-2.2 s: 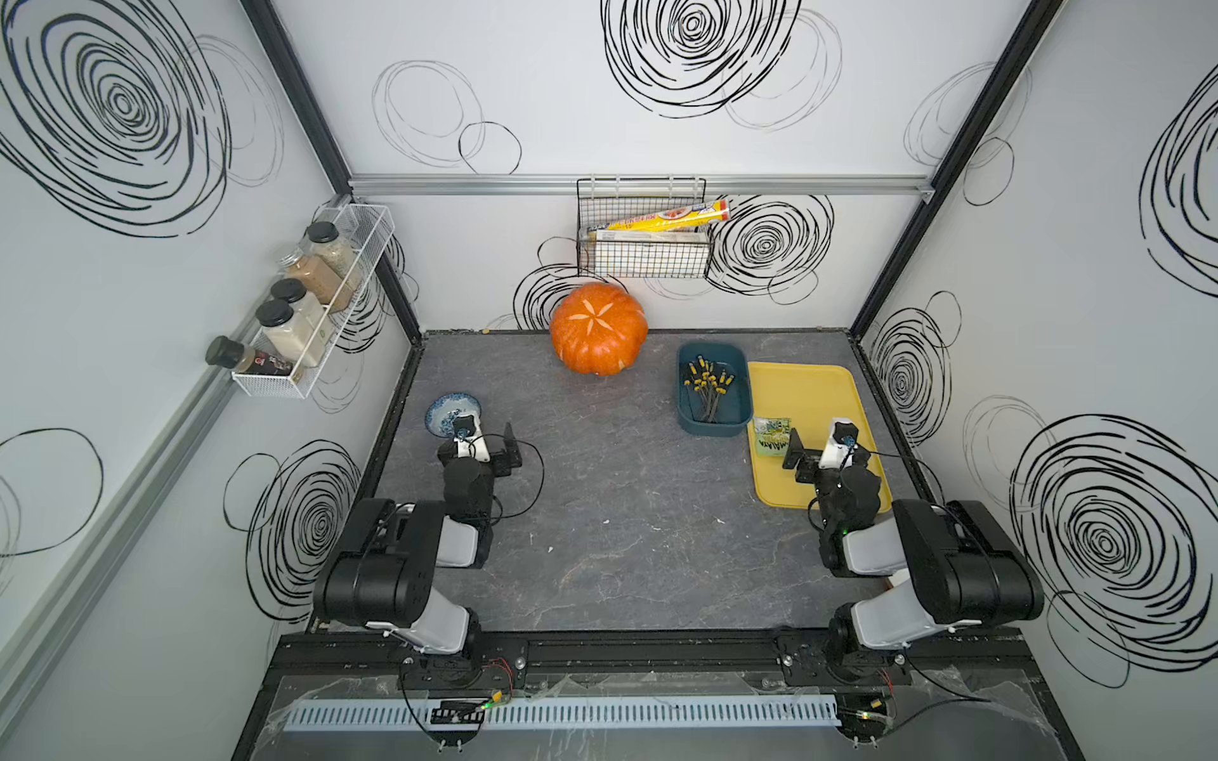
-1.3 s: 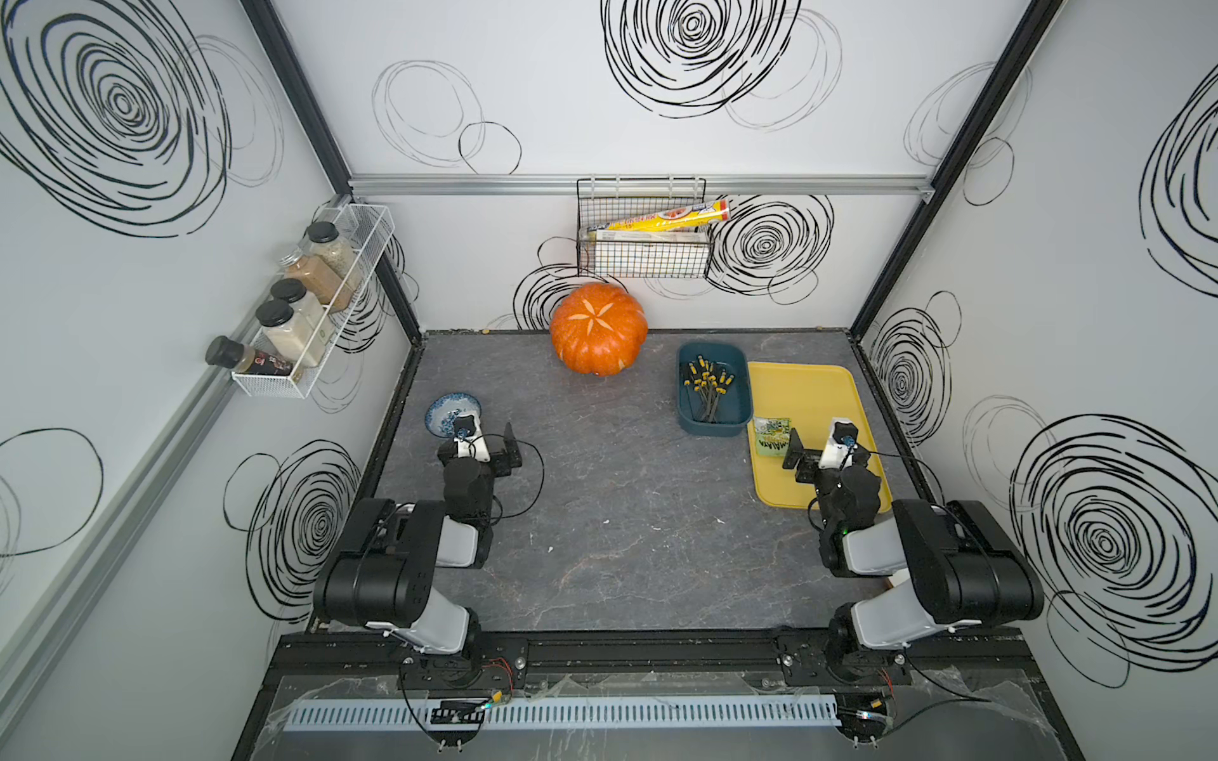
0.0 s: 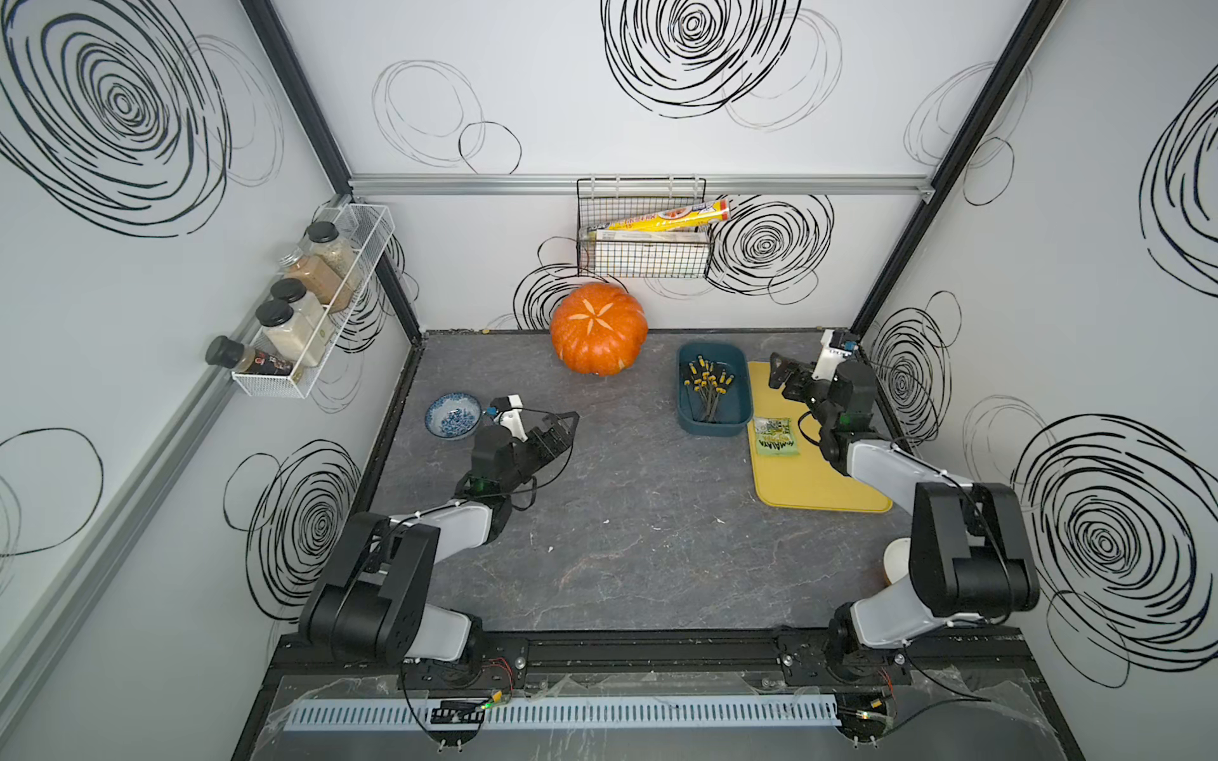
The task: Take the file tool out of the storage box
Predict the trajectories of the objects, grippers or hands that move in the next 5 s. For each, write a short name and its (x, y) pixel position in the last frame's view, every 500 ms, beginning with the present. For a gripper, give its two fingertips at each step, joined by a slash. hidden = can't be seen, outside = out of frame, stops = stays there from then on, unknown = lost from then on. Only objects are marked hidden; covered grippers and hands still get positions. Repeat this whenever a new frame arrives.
teal storage box: (714, 388) (714, 388) (712, 394) (706, 404) (687, 433) (667, 471) (652, 478) (646, 483) stops
file with black and yellow handle: (710, 388) (710, 388) (707, 395) (700, 406) (681, 434) (661, 473) (648, 478) stops
file with black and yellow handle: (706, 392) (706, 392) (703, 398) (697, 408) (677, 438) (658, 477) (644, 482) stops
file with black and yellow handle: (714, 390) (714, 390) (711, 397) (704, 408) (684, 436) (663, 475) (651, 480) stops
robot's left gripper: (555, 434)/(578, 416) (574, 429)/(598, 416) (581, 435)/(606, 423) (589, 436)/(611, 426) (606, 442)/(625, 435) (621, 460)/(633, 456) (612, 459)/(620, 456) (601, 473)/(615, 469) (583, 471)/(606, 461) (571, 467)/(598, 458) (575, 458)/(600, 454)
robot's right gripper: (773, 354)/(810, 363) (743, 361)/(765, 366) (742, 375)/(751, 377) (732, 394)/(736, 395) (714, 420)/(717, 421) (693, 458)/(698, 459) (676, 478)/(685, 478) (671, 482)/(681, 481) (672, 478)/(686, 476) (664, 441)/(679, 436) (631, 458)/(644, 453)

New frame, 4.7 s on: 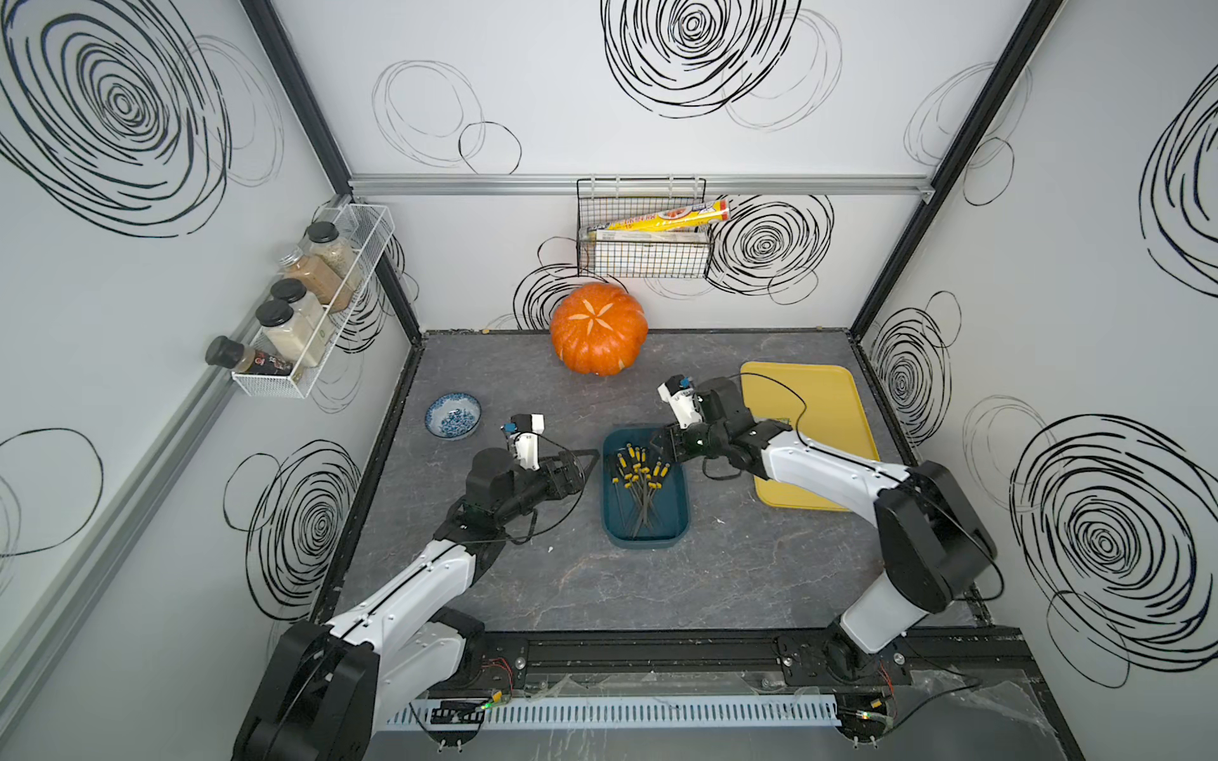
file with black and yellow handle: (641, 485) (641, 485) (641, 485) (644, 483) (639, 455) (641, 453) (634, 453) (631, 453) (618, 446) (591, 465) (581, 494)
robot's left gripper: (573, 458)/(598, 453) (576, 459)/(601, 455) (576, 462)/(602, 458) (574, 463)/(601, 458) (586, 465)/(607, 463) (623, 479)/(642, 483) (639, 479)/(649, 482) (644, 481)/(646, 482) (628, 470)/(630, 470) (584, 498)/(588, 497) (576, 528)/(580, 528)
robot's right gripper: (645, 442)/(658, 438) (630, 453)/(643, 447) (628, 456)/(641, 450) (630, 454)/(637, 451) (627, 420)/(633, 418) (629, 421)/(634, 419) (625, 423)/(628, 421) (626, 424)/(629, 423) (638, 426)/(659, 414) (660, 439)/(690, 425) (662, 445)/(692, 431)

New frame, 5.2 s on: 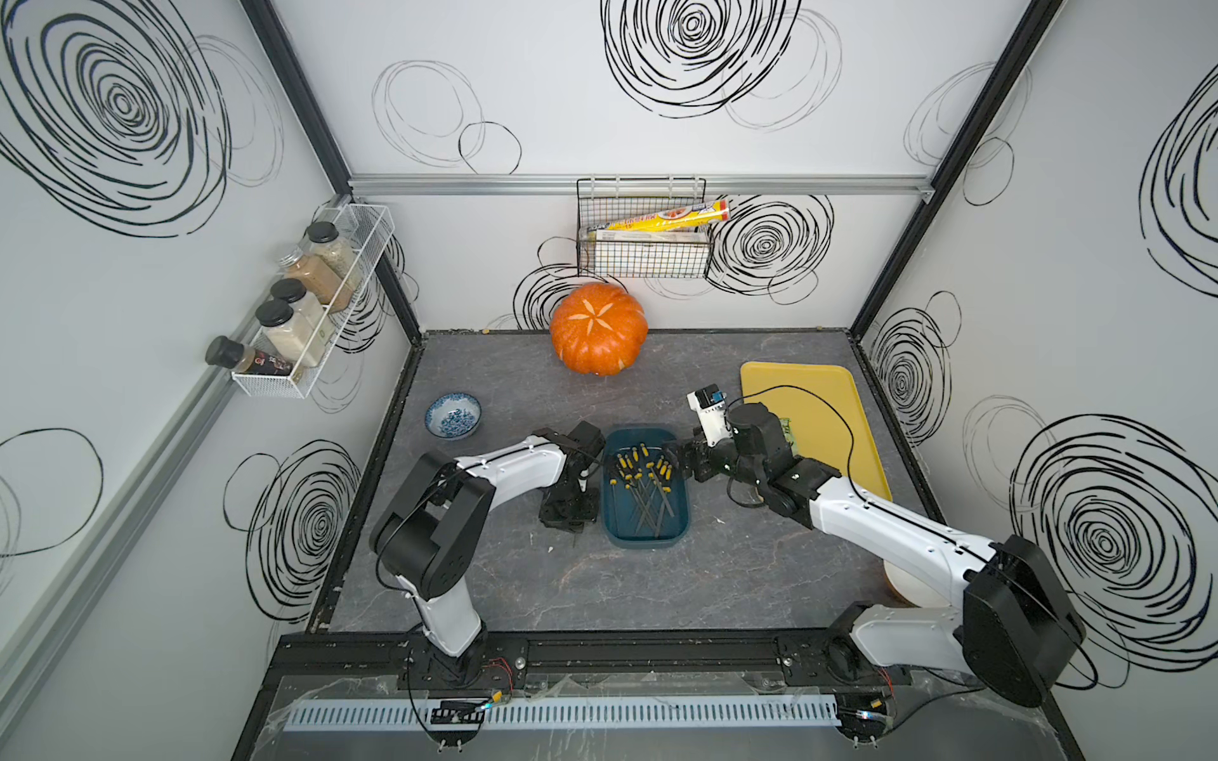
file with black and yellow handle: (638, 487) (638, 487) (638, 487) (638, 487) (638, 487) (638, 487) (638, 487) (640, 486) (639, 477) (630, 452) (619, 450)
robot's left gripper: (577, 531)/(581, 531) (578, 532)/(582, 532) (577, 532)/(585, 532) (573, 527)/(588, 526) (573, 482)/(592, 478) (578, 467)/(593, 466) (573, 465)/(590, 464) (572, 464)/(589, 464) (580, 466)/(596, 467) (597, 474)/(610, 478) (612, 488)/(625, 493)
robot's right gripper: (663, 446)/(693, 432) (666, 441)/(697, 427) (665, 445)/(695, 431) (655, 460)/(677, 448) (631, 469)/(646, 459) (626, 467)/(639, 459) (628, 462)/(637, 457) (630, 461)/(636, 458) (629, 451)/(634, 449) (617, 421)/(622, 418) (604, 420)/(607, 418)

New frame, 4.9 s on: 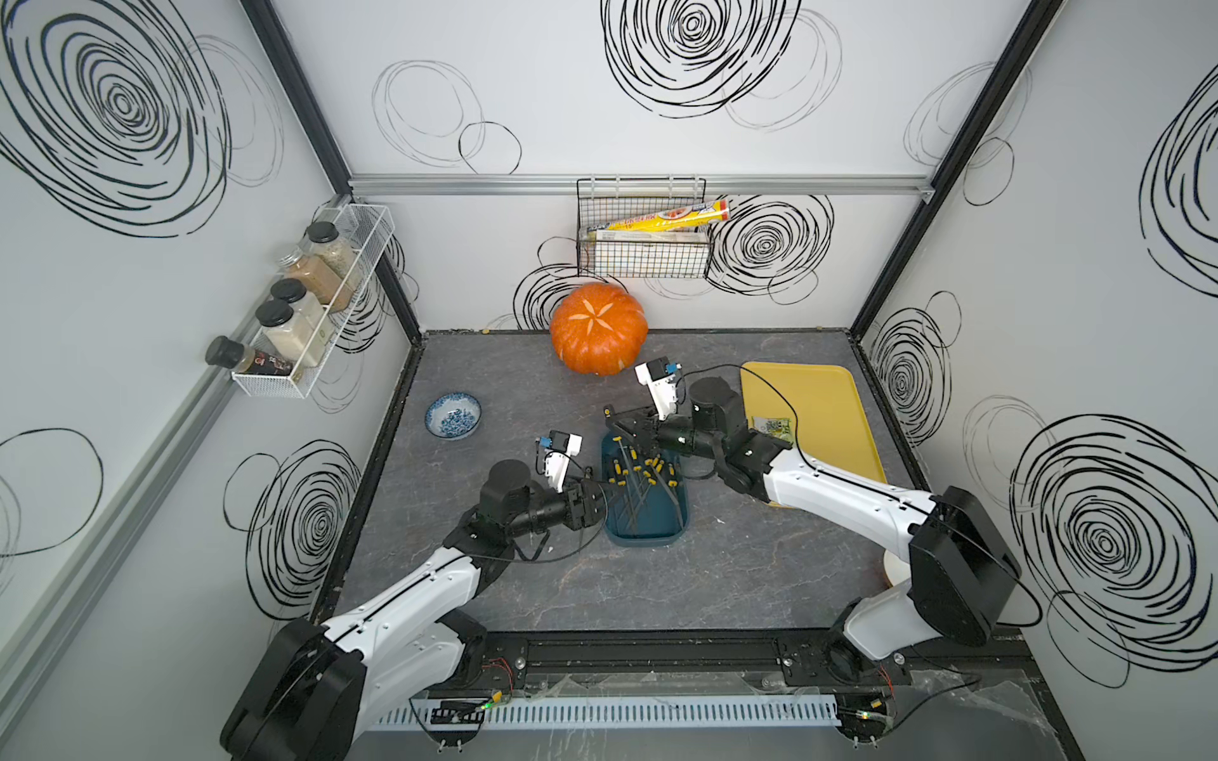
file with black and yellow handle: (620, 449) (613, 455) (612, 457) (606, 457) (607, 459) (600, 467) (582, 483) (570, 499) stops
robot's left gripper: (610, 486)/(623, 490) (614, 486)/(627, 492) (599, 476)/(616, 482) (619, 491)/(629, 496) (626, 496)/(628, 497) (619, 490)/(622, 491) (584, 499)/(588, 499) (562, 535)/(566, 535) stops
robot's right gripper: (608, 421)/(611, 419) (598, 423)/(600, 422) (599, 425)/(601, 424) (592, 427)/(594, 425) (601, 432)/(603, 430) (610, 444)/(621, 433) (652, 438)/(678, 423) (665, 450)/(691, 434) (671, 454)/(698, 438) (667, 457)/(694, 441) (652, 474)/(676, 457)

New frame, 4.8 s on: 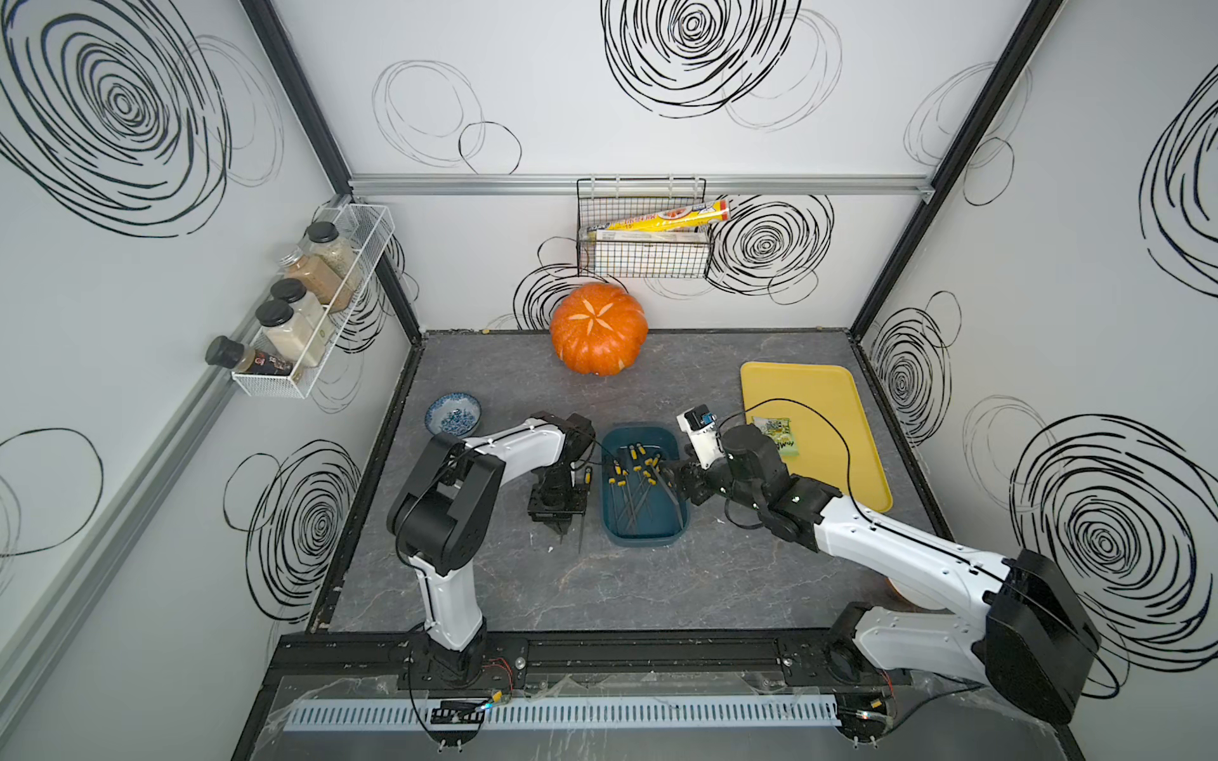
file with black and yellow handle: (660, 485) (660, 485) (660, 485) (660, 484) (657, 481) (657, 481) (657, 481) (655, 480) (657, 479) (650, 466) (637, 456)
robot's left gripper: (561, 533)/(565, 533) (558, 532)/(568, 532) (559, 490)/(581, 488) (576, 485)/(594, 483) (589, 474)/(605, 473) (591, 473)/(607, 474) (590, 473)/(606, 474) (589, 474)/(605, 475) (589, 475)/(605, 475) (593, 477)/(609, 479) (622, 495)/(640, 503)
robot's right gripper: (659, 466)/(684, 449) (643, 476)/(663, 461) (630, 464)/(644, 456) (636, 459)/(647, 453) (639, 451)/(643, 449) (638, 450)/(640, 448) (636, 456)/(645, 451) (638, 455)/(646, 451) (640, 456)/(646, 453) (633, 441)/(639, 438) (619, 431)/(624, 429)

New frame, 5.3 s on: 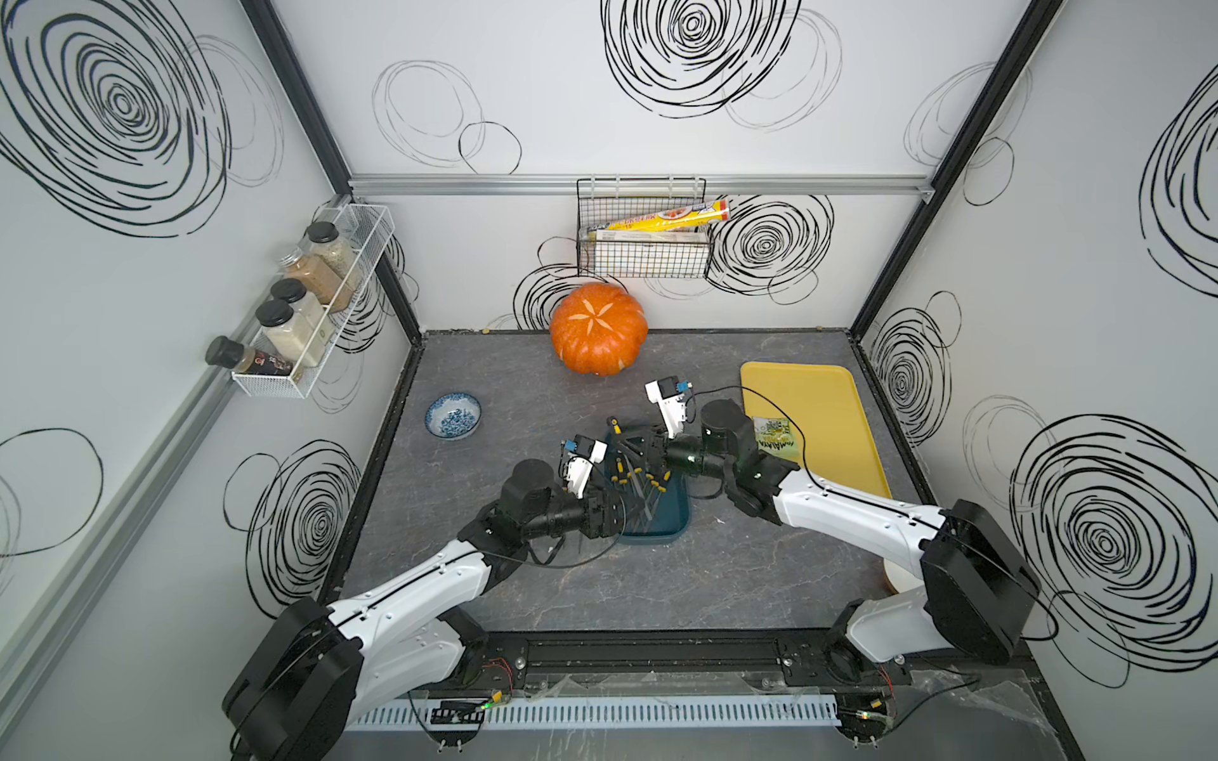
file with black and yellow handle: (630, 460) (630, 472) (630, 476) (619, 480) (574, 484) (561, 496) (549, 507) stops
robot's left gripper: (627, 496)/(644, 504) (636, 500)/(650, 508) (644, 504)/(646, 505) (635, 498)/(638, 499) (566, 517)/(569, 517) (546, 526)/(549, 526) (545, 529)/(549, 529) (542, 534)/(545, 534) (542, 537)/(547, 537) (537, 543)/(550, 542) (540, 500)/(558, 498)
robot's right gripper: (613, 438)/(617, 437) (614, 449)/(617, 447) (613, 452)/(616, 450) (623, 460)/(638, 451) (661, 442)/(688, 428) (667, 450)/(694, 433) (668, 452)/(695, 435) (667, 453)/(695, 435) (665, 455)/(693, 439) (660, 463)/(686, 447) (649, 467)/(665, 457)

